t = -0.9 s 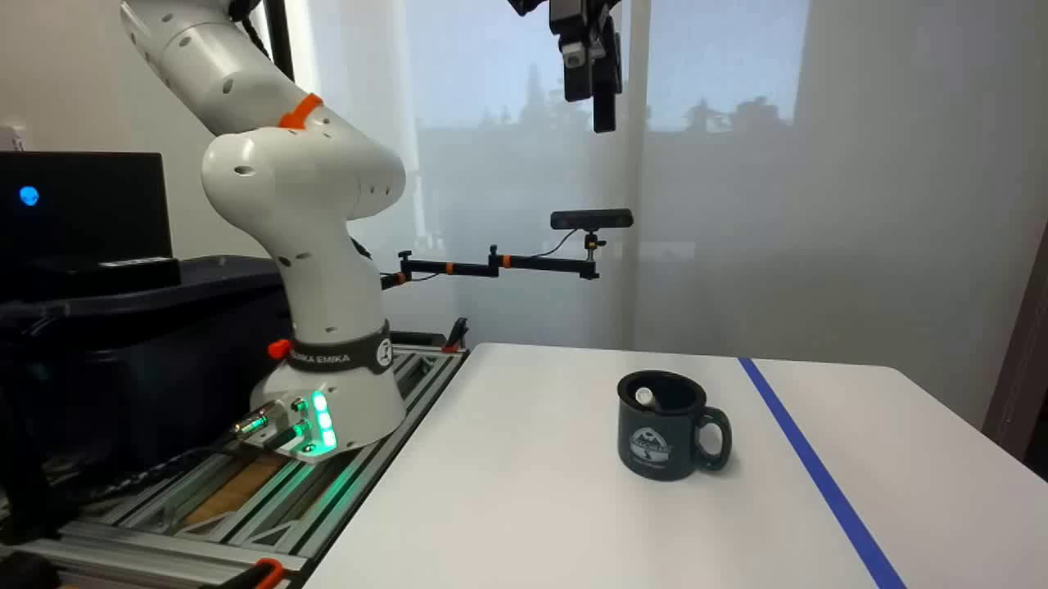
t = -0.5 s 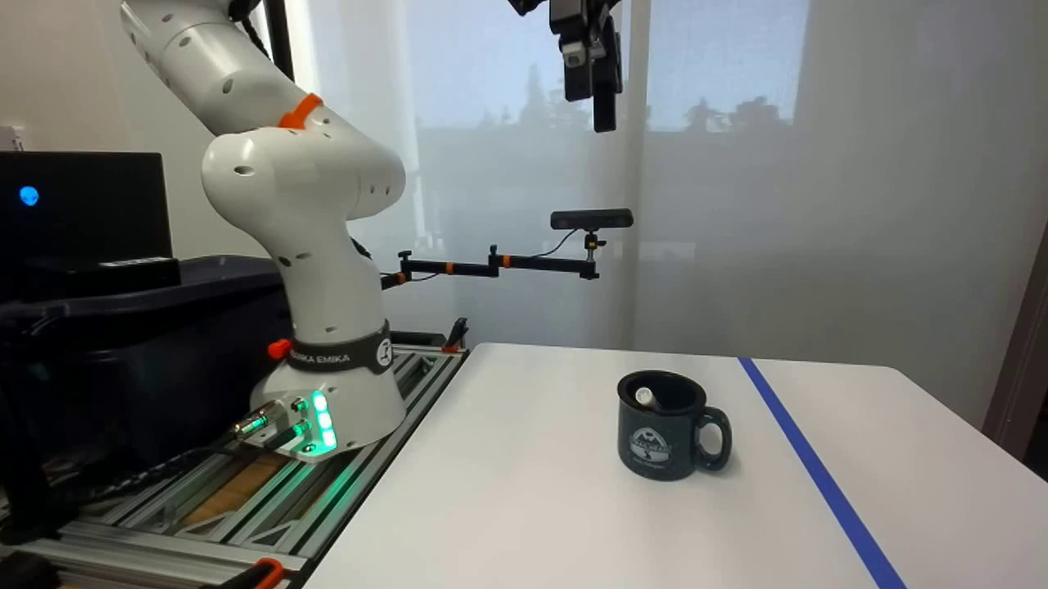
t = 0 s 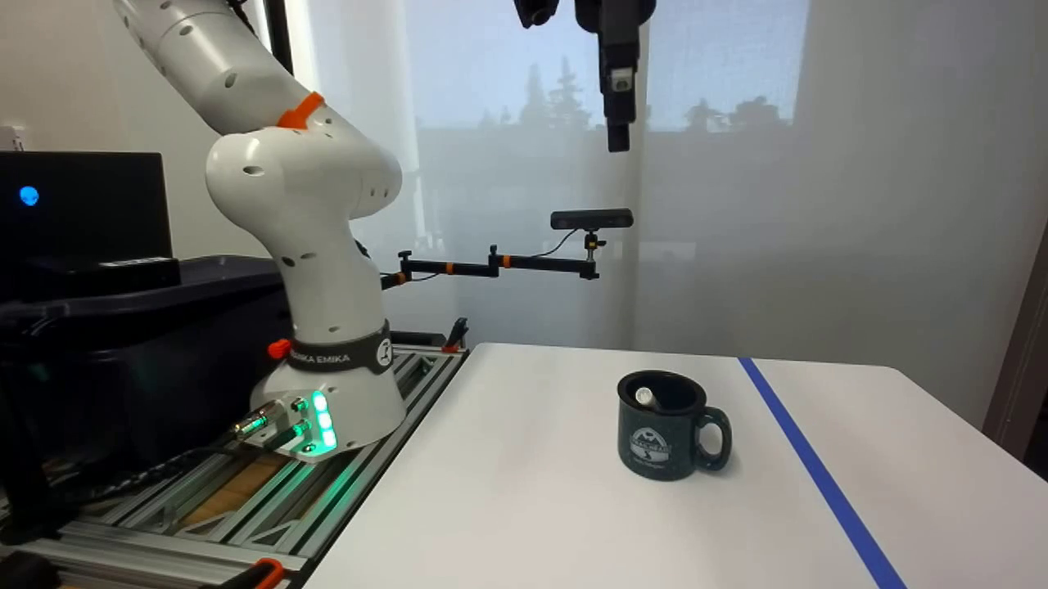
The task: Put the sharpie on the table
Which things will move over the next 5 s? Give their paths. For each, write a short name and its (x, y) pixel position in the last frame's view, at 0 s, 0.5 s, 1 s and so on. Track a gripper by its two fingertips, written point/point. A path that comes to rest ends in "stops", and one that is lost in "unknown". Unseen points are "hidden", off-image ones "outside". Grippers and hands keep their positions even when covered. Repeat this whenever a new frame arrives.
gripper: (625, 124)/(620, 152) (691, 194)/(644, 207) (698, 251)/(635, 249) (688, 288)/(620, 279) (683, 321)/(615, 306) (683, 337)/(615, 320) (679, 350)/(612, 330) (689, 373)/(622, 350) (680, 388)/(644, 374) (675, 400)/(647, 387) (667, 412)/(640, 398)

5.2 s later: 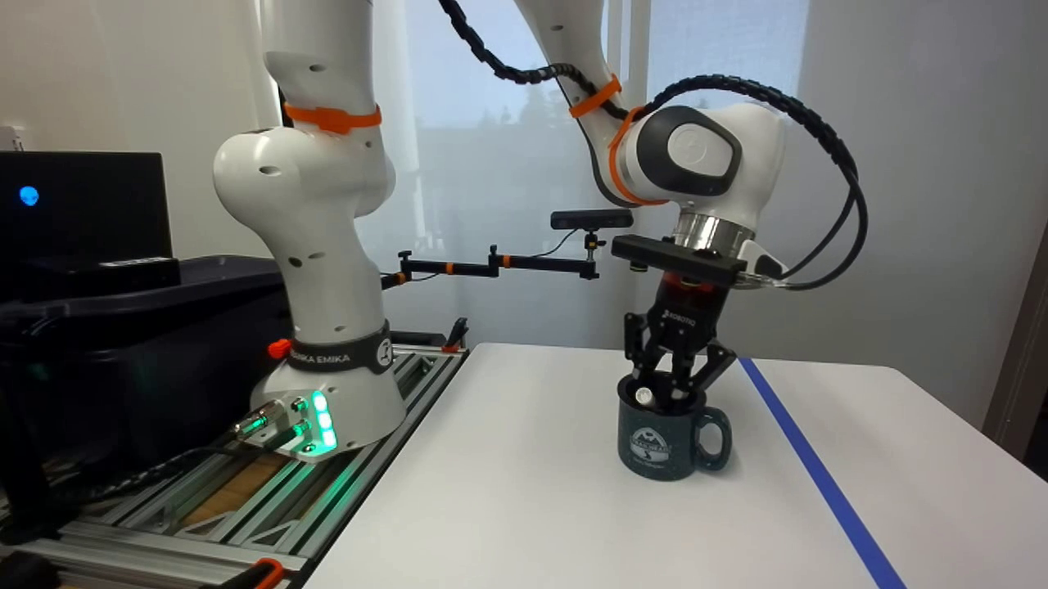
white marker with red cap: (660, 416) (658, 410) (661, 380) (688, 384) (717, 413) (716, 468) (721, 492) (725, 502) (727, 509) stops
gripper: (664, 416)/(638, 402) (661, 417)/(648, 410) (663, 385)/(650, 378) (673, 362)/(660, 355) (717, 420)/(705, 412) (713, 480)/(704, 469) (711, 500)/(703, 488) (731, 520)/(721, 506) (720, 535)/(691, 486) (711, 475)/(673, 412) (678, 397)/(662, 349)

